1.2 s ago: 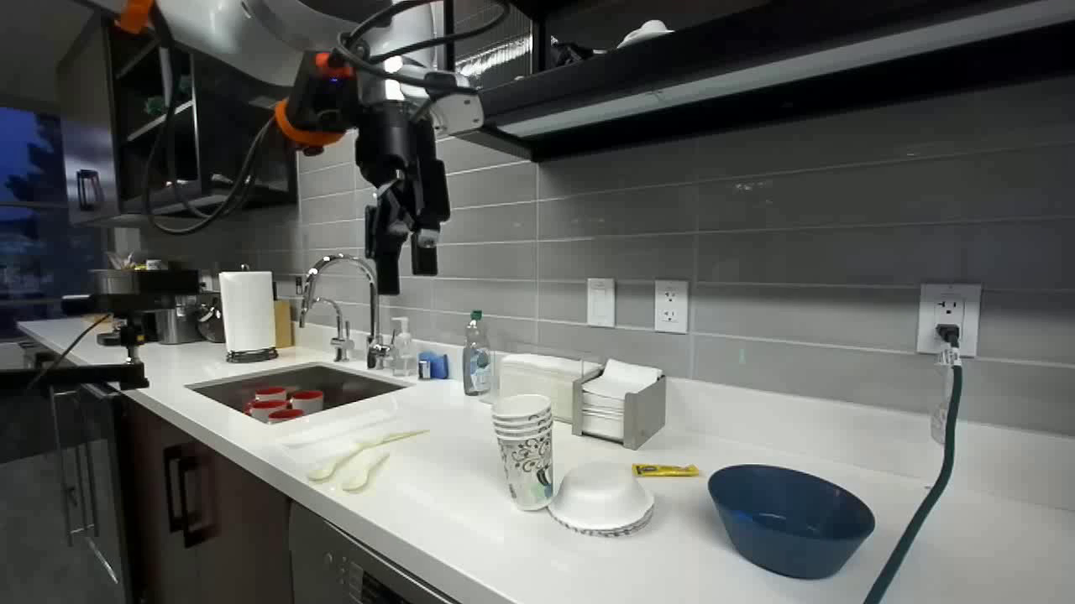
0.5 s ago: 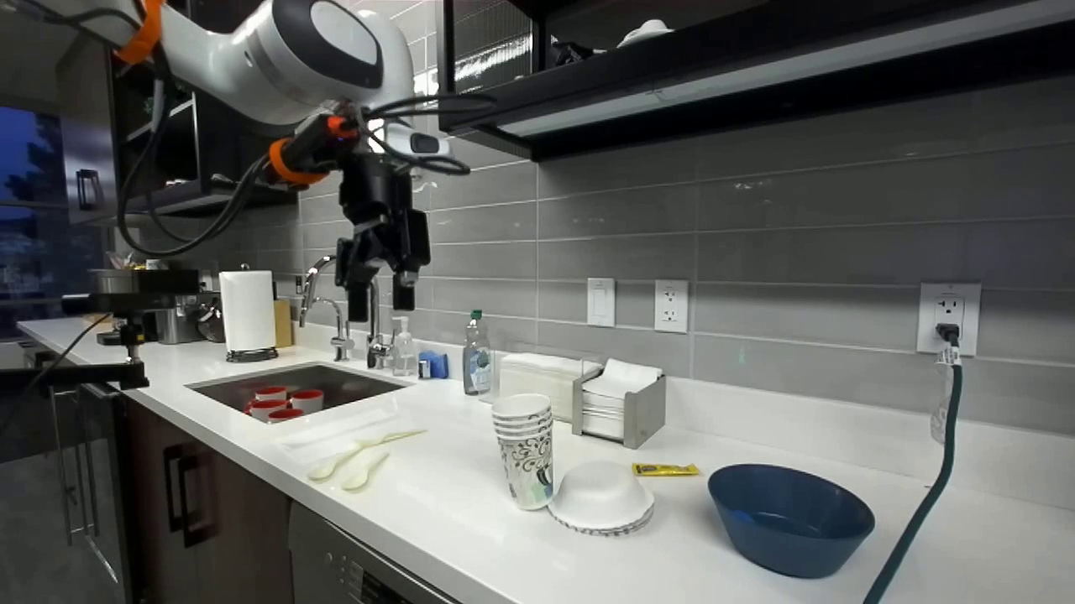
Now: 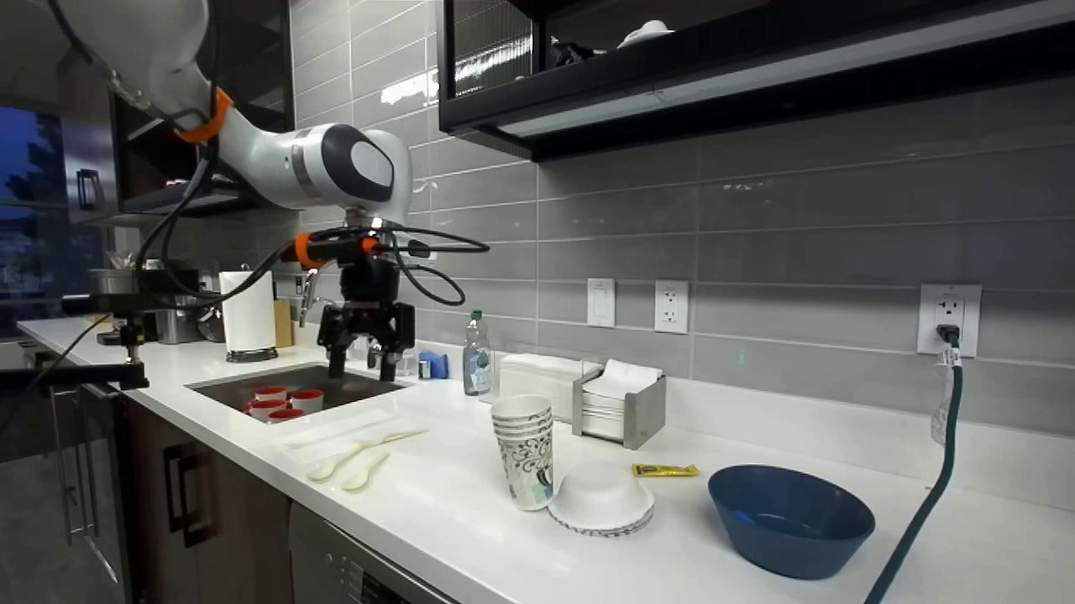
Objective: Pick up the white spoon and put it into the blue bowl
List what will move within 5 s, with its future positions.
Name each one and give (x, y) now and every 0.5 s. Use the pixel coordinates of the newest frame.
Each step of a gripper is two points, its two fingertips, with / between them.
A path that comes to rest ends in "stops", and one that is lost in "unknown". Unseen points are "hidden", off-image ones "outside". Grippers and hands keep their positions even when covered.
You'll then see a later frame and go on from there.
white plastic spoon: (363, 473) (363, 473) (363, 473) (363, 473) (363, 473) (369, 461) (389, 426) (409, 391) (437, 358) (542, 332) (682, 346)
gripper: (388, 380)/(341, 378) (392, 384)/(344, 382) (377, 426)/(330, 420) (376, 444)/(339, 441) (377, 458)/(349, 458) (377, 465)/(354, 465) (371, 465)/(363, 465) (405, 399)/(398, 398) (457, 347)/(451, 347) (533, 330)/(526, 331) (707, 333)/(698, 334)

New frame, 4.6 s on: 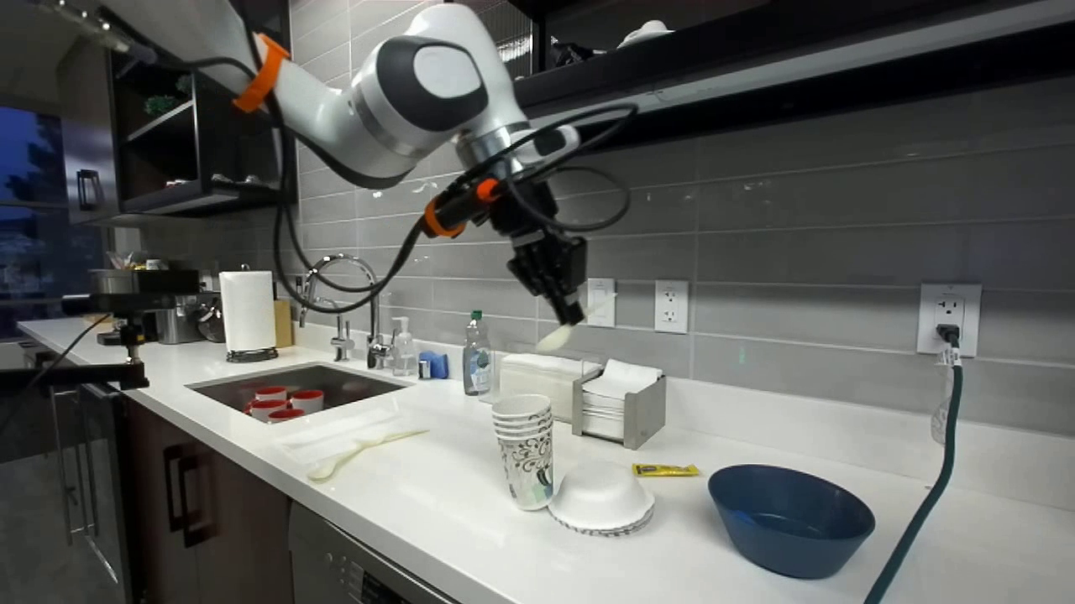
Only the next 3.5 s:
white plastic spoon: (568, 327) (711, 351) (743, 407) (769, 455) (801, 470) (806, 500) (808, 510) (808, 512)
gripper: (574, 322)/(567, 323) (725, 345)/(716, 345) (756, 381)/(747, 380) (774, 457)/(765, 452) (812, 466)/(803, 462) (817, 497)/(808, 492) (820, 499)/(800, 487) (810, 416)/(759, 397)

